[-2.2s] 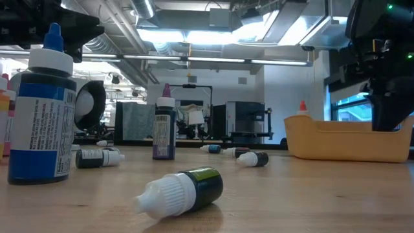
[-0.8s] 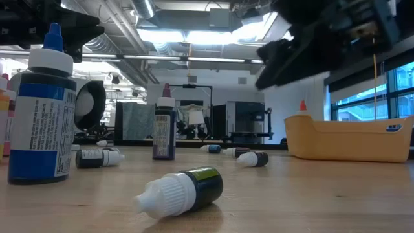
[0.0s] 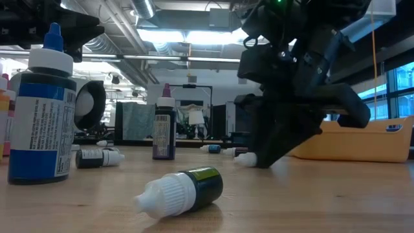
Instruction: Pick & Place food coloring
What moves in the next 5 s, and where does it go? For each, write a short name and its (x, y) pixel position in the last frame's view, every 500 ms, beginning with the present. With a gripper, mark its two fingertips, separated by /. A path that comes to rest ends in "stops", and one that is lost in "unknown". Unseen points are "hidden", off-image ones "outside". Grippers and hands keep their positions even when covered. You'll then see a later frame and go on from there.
small black dropper bottle: (251, 159) (288, 127) (337, 115) hidden hidden hidden hidden hidden hidden hidden hidden
robot's right gripper: (261, 167)/(251, 163) (296, 129)/(289, 129) (345, 108)/(341, 107) (371, 135)/(370, 133) (380, 140)/(378, 137) (350, 109)/(351, 109) (271, 75)/(269, 80) (242, 112)/(241, 112) (238, 141)/(238, 137) (236, 142)/(237, 138) (240, 151)/(241, 147)

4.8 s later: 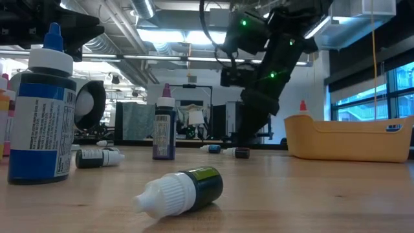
small red-label dropper bottle: (237, 153) (235, 153) (234, 153) (234, 153) (234, 153) (277, 144) (331, 134) (364, 127) hidden hidden hidden
robot's right gripper: (237, 146)/(239, 142) (241, 155)/(240, 151) (241, 155)/(239, 152) (239, 155)/(238, 152) (238, 162)/(237, 159) (283, 109)/(279, 109) (356, 113)/(354, 113) (373, 136)/(374, 135) (376, 137)/(377, 136) (372, 128)/(373, 127) (281, 43)/(281, 48)

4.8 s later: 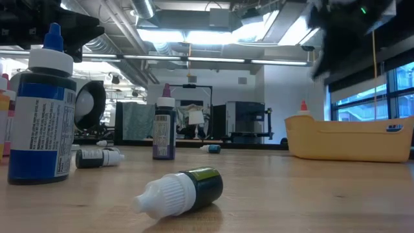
small blue-label dropper bottle: (211, 149) (211, 149) (211, 149) (211, 149) (211, 149) (211, 149) (207, 149) (209, 141) (215, 127) (305, 69) (361, 104)
robot's right gripper: (309, 74)/(310, 77) (255, 42)/(256, 45) (215, 99)/(217, 97) (217, 134)/(217, 132) (210, 133)/(212, 133) (212, 150)/(214, 148) (214, 151)/(214, 150) (212, 156)/(212, 155) (224, 128)/(223, 127) (311, 60)/(307, 63) (376, 110)/(374, 110)

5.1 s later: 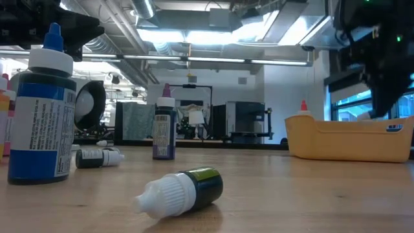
small blue-label dropper bottle: (369, 116) (373, 123) (377, 129) (377, 129) hidden hidden hidden hidden hidden hidden hidden
robot's left gripper: (104, 30)/(99, 23) (104, 30)/(99, 23) (104, 30)/(99, 23) (104, 30)/(99, 23) (104, 29)/(99, 22) (105, 16)/(101, 8) outside (141, 19)/(145, 17) (141, 87)/(145, 86) (130, 110)/(137, 111) (110, 119)/(122, 121)
robot's right gripper: (381, 119)/(379, 118) (380, 127)/(379, 126) (385, 133)/(385, 132) (385, 133)/(385, 132) (382, 133)/(382, 131) (320, 83)/(319, 85) (296, 63)/(293, 66) (293, 58)/(289, 61) (293, 78)/(290, 79) (297, 82)/(294, 83) (301, 87)/(298, 88)

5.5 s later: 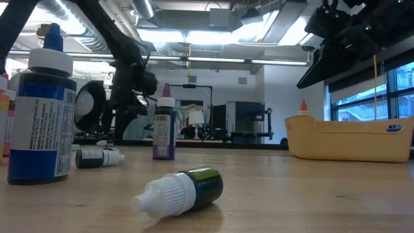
small dark dropper bottle: (106, 144) (106, 144) (108, 142) (110, 140) (113, 138) (178, 94) (243, 50) (251, 40) (258, 30) stops
robot's left gripper: (107, 135)/(118, 137) (104, 142)/(115, 144) (105, 143)/(116, 145) (104, 146)/(111, 147) (113, 137)/(116, 138) (177, 91)/(179, 90) (250, 51)/(251, 49) (264, 31)/(266, 27) stops
robot's right gripper: (301, 87)/(298, 88) (301, 87)/(298, 87) (301, 86)/(298, 87) (301, 87)/(298, 87) (301, 87)/(298, 87) (287, 70)/(285, 72) (272, 32)/(269, 36) outside/(267, 8) (263, 13)/(252, 21) (257, 13)/(251, 19) (256, 14)/(252, 17)

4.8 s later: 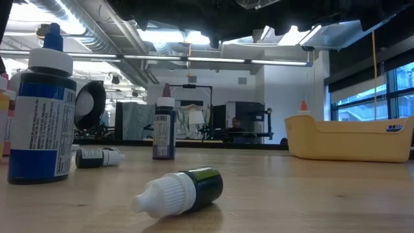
small dark dropper bottle: (258, 30) (272, 42) (316, 80) (349, 111) hidden hidden hidden hidden hidden hidden hidden
tall purple food coloring bottle: (164, 126) (164, 126) (164, 126) (164, 126) (164, 126) (164, 126) (164, 126) (164, 126) (188, 106) (213, 87) (227, 76)
robot's left gripper: (265, 30)/(267, 25) (257, 46)/(261, 41) (246, 67)/(251, 65) (246, 70)/(249, 67) (240, 80)/(243, 76) (230, 93)/(233, 88) (206, 95)/(209, 88) (175, 111)/(178, 103) (168, 113)/(168, 108) (187, 93)/(188, 89) (235, 71)/(237, 67)
robot's right gripper: (256, 14)/(253, 17) (260, 22)/(257, 24) (316, 84)/(314, 87) (348, 124)/(347, 124) (354, 137)/(353, 136) (356, 137)/(354, 137) (356, 137)/(354, 137) (356, 137)/(353, 136) (355, 137)/(352, 136) (355, 137)/(352, 136) (351, 135)/(349, 135)

